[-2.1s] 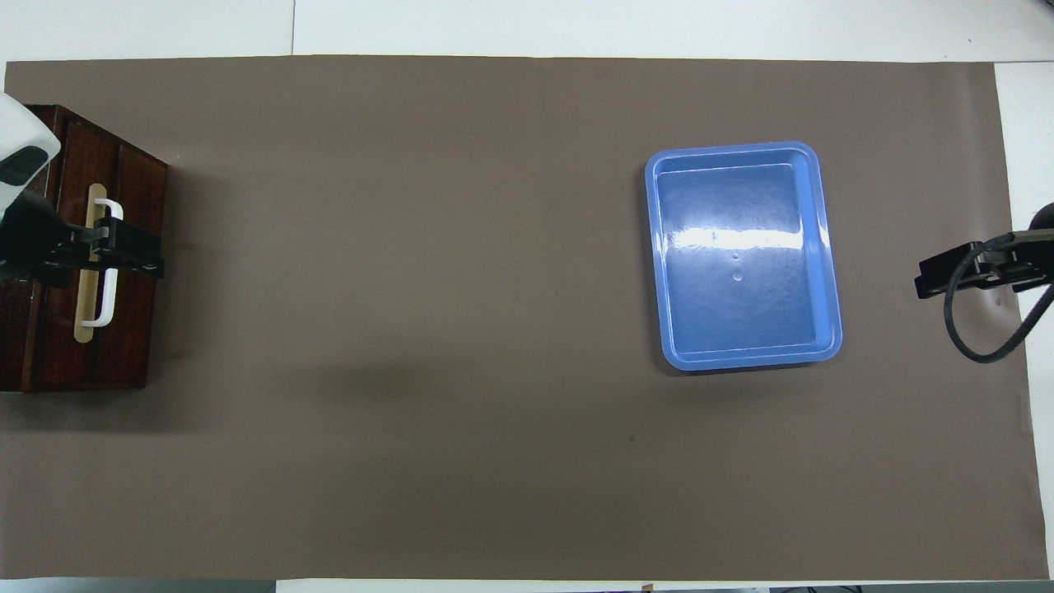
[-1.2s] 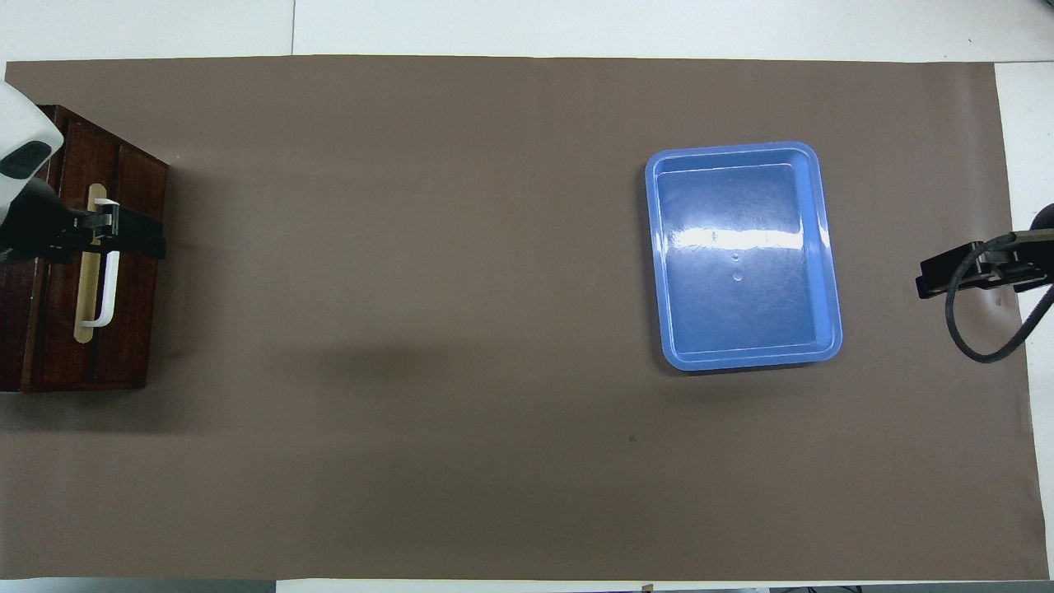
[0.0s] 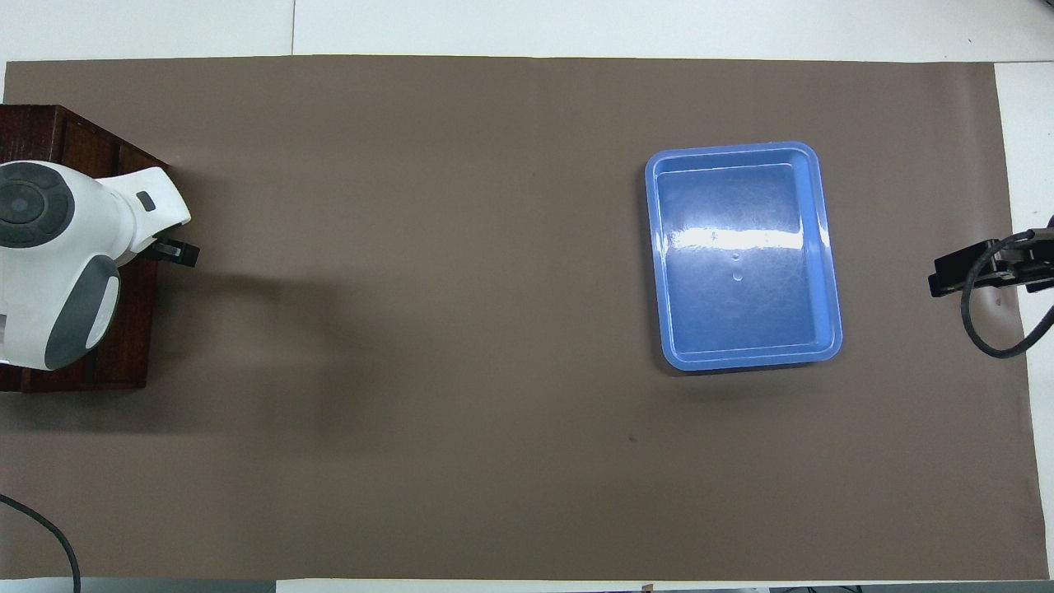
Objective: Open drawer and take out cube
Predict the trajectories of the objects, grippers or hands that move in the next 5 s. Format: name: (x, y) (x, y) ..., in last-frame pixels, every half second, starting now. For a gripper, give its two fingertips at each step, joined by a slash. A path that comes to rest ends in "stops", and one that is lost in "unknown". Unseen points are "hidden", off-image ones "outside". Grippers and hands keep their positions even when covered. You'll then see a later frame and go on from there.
wooden drawer with white handle: (73, 259) (125, 259) stops
yellow cube: hidden hidden hidden (140, 287) (140, 287) (140, 283) (136, 267) (196, 250) (406, 280) (464, 304) (467, 306)
robot's left gripper: (186, 251)/(115, 232) (295, 248)/(227, 240) (290, 237)/(219, 238) (149, 191)/(80, 236) (138, 237)/(98, 298) (142, 250)/(120, 314) (124, 237)/(115, 278) (228, 218)/(228, 262) (384, 266)/(397, 304) (444, 294)/(459, 331) (441, 294)/(456, 331)
robot's right gripper: (1027, 280)/(937, 286) (1027, 280)/(937, 287) (1033, 283)/(944, 288) (1006, 298)/(918, 291) (922, 327)/(842, 298) (779, 348)/(718, 296) (639, 337)/(599, 275) (579, 338)/(554, 272) (552, 351)/(530, 287) (519, 350)/(497, 289) (505, 351)/(482, 290)

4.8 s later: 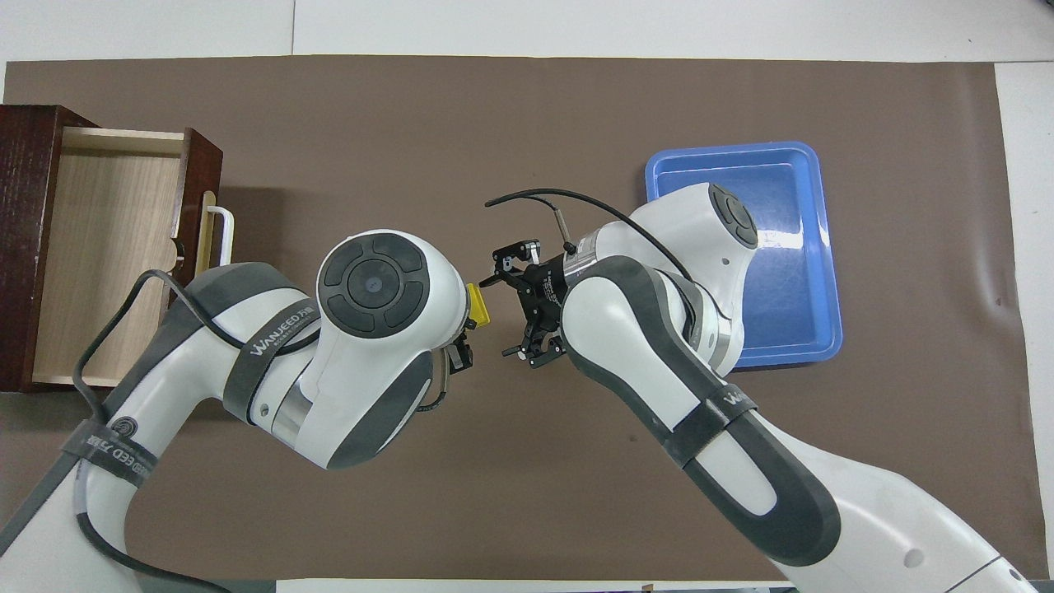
wooden drawer with white handle: (125, 259) (125, 259) (125, 259) (125, 259) (125, 259) (125, 259) (125, 259) (125, 259) (119, 259) (102, 259) (75, 259)
yellow cube: (468, 306) (466, 306) (463, 306) (466, 309) (466, 310) (465, 307) (463, 302) (467, 288) (514, 260) (602, 236) (711, 293)
robot's left gripper: (442, 293)/(456, 330) (440, 295)/(455, 332) (435, 294)/(450, 331) (440, 297)/(454, 334) (440, 297)/(455, 333) (439, 296)/(454, 332) (436, 291)/(451, 330) (351, 244)/(366, 309) (202, 215)/(202, 280) (118, 214)/(106, 280) (104, 222)/(86, 287)
robot's right gripper: (508, 349)/(486, 287) (504, 352)/(481, 291) (496, 349)/(474, 287) (487, 339)/(464, 276) (484, 340)/(463, 277) (475, 330)/(462, 288) (471, 325)/(460, 288) (468, 309)/(458, 270) (536, 273)/(528, 234) (657, 260)/(648, 223) (718, 308)/(708, 272)

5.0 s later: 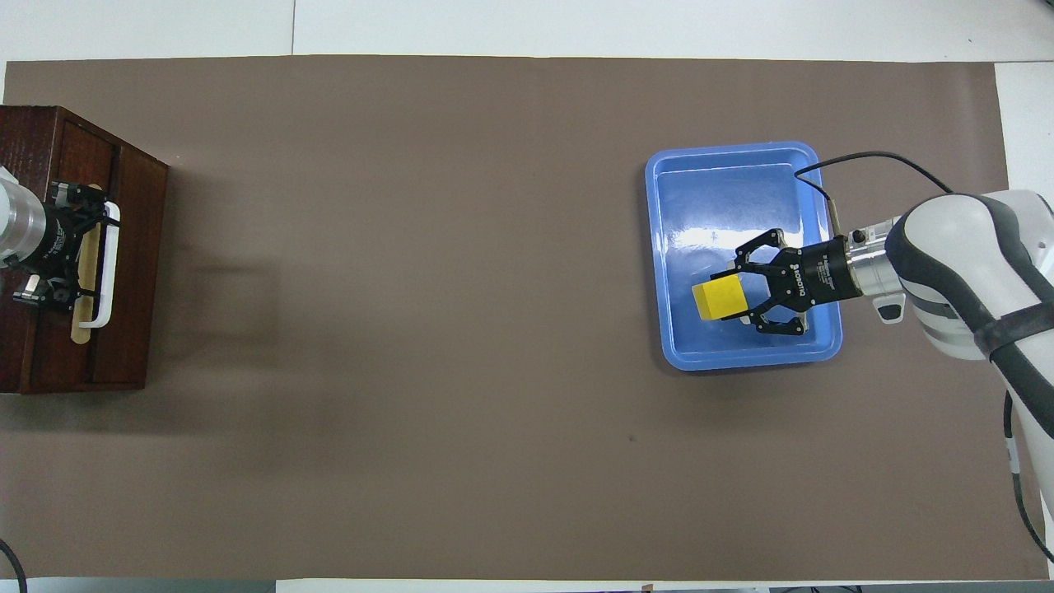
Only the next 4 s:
yellow cube: (720, 298) (719, 320) (714, 328) stops
robot's left gripper: (108, 223)/(89, 288) (131, 231)/(75, 296) (148, 267)/(62, 297) (164, 274)/(77, 294) (169, 284)/(79, 297) (151, 289)/(60, 297) (132, 290)/(40, 300) stops
robot's right gripper: (720, 312)/(710, 277) (721, 335)/(712, 303) (720, 345)/(709, 305) (723, 336)/(709, 278) (800, 313)/(762, 259) (914, 261)/(845, 249) (1032, 277)/(941, 284) (1037, 299)/(944, 305) (1035, 293)/(939, 297)

